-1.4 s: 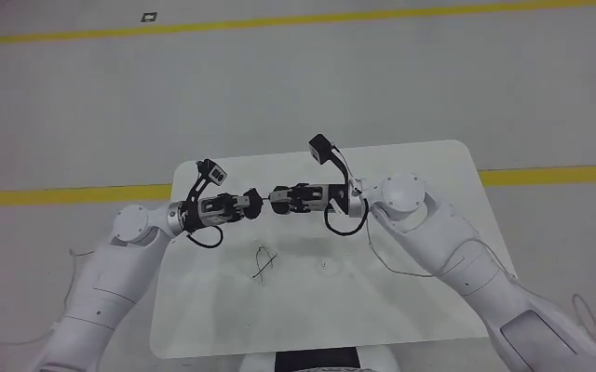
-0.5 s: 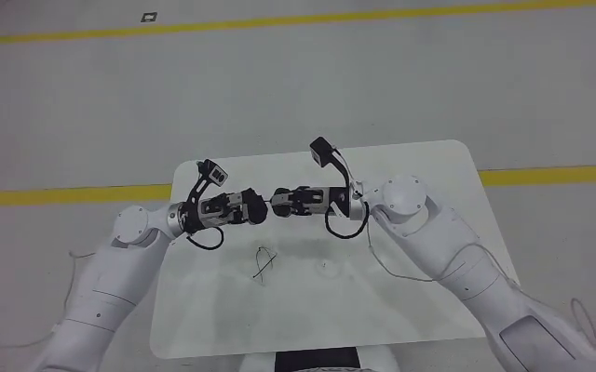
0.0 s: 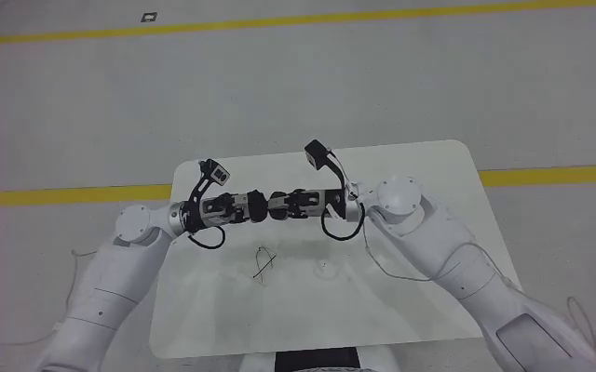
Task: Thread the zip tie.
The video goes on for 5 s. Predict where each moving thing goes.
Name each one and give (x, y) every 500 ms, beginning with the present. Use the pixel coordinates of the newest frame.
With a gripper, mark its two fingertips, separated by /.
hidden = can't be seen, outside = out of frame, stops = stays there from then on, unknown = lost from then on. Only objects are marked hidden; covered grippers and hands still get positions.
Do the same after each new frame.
black zip tie: (261, 204) (248, 202) (234, 199) (217, 193) (183, 186) (166, 185) stops
robot's left gripper: (267, 207)/(257, 195) (264, 202)/(263, 202) (252, 197)/(252, 197) (236, 196)/(235, 196) (178, 182)/(177, 182) stops
robot's right gripper: (266, 205)/(267, 205) (267, 203)/(267, 203) (275, 186)/(284, 197) (283, 180)/(299, 196) (283, 180)/(299, 196) (262, 212)/(297, 211) (254, 225)/(296, 215) (254, 226)/(295, 215) (253, 227)/(295, 216) (238, 267)/(278, 242) (238, 278)/(279, 253)

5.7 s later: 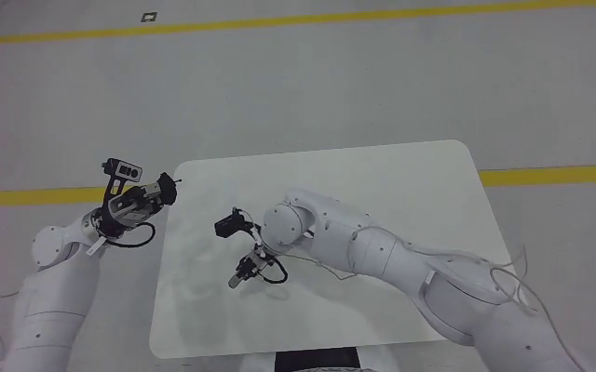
robot's right gripper: (228, 287)/(266, 257) (230, 284)/(268, 255) (233, 278)/(271, 252) (237, 271)/(273, 247) (244, 267)/(270, 251) (249, 262)/(275, 247) (246, 263)/(266, 251) (249, 262)/(269, 251) (251, 259)/(264, 251) (255, 258)/(263, 253) (256, 259)/(264, 254)

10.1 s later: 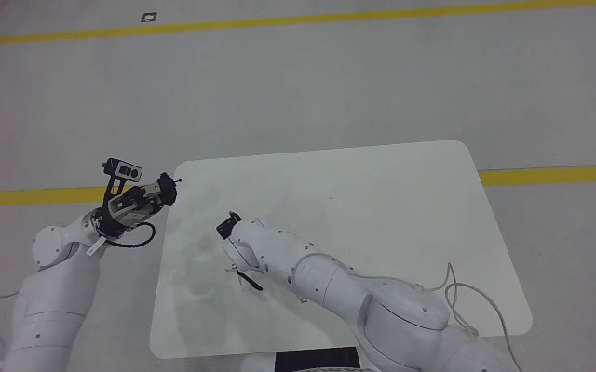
curved black zip tie: hidden hidden hidden hidden hidden hidden hidden hidden hidden (252, 225) (247, 205)
robot's right gripper: (256, 262)/(267, 253) (263, 257)/(266, 254) (261, 257)/(265, 254) (265, 257)/(266, 256) (265, 255)/(265, 255) (258, 251)/(259, 251) (259, 247)/(260, 246) (261, 244)/(262, 244) (260, 235)/(261, 234) (253, 227)/(253, 227) (252, 206)/(253, 206)

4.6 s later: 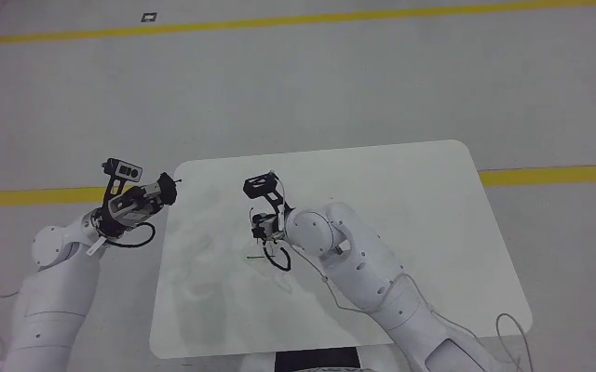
black zip tie: (166, 185) (166, 185) (178, 186) (210, 187) (237, 187) (247, 186) (275, 187) (284, 182) stops
curved black zip tie: (252, 225) (246, 199) (253, 182) (279, 177) (301, 173) (303, 173) (314, 167) (318, 169) (306, 169) (299, 168) (299, 167)
robot's left gripper: (174, 183)/(174, 182) (174, 183)/(174, 182) (174, 183)/(174, 182) (215, 189)/(214, 189) (248, 184)/(248, 184) (254, 185)/(253, 185) (286, 185)/(286, 185) (292, 181)/(292, 181) stops
robot's right gripper: (253, 227)/(253, 227) (251, 198)/(252, 198) (241, 185)/(242, 185) (274, 172)/(275, 172) (300, 177)/(300, 177) (301, 175)/(302, 175) (314, 170)/(315, 170) (316, 173)/(317, 172) (303, 168)/(304, 168) (298, 170)/(299, 170) (299, 167)/(299, 167)

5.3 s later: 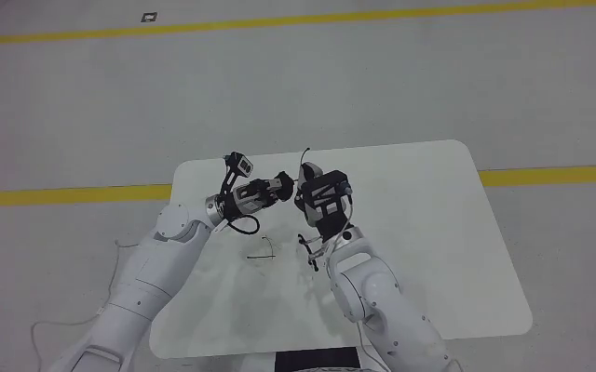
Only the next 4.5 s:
curved black zip tie: (300, 166) (301, 166) (300, 169) (298, 174) (300, 175) (298, 179) hidden hidden hidden (298, 178)
robot's right gripper: (300, 166)/(301, 166) (301, 166)/(301, 166) (301, 169)/(301, 169) (298, 174)/(298, 174) (300, 175)/(300, 174) (274, 183)/(328, 163) (271, 184)/(326, 163) (293, 168)/(293, 168) (293, 171)/(294, 171) (290, 176)/(307, 170)

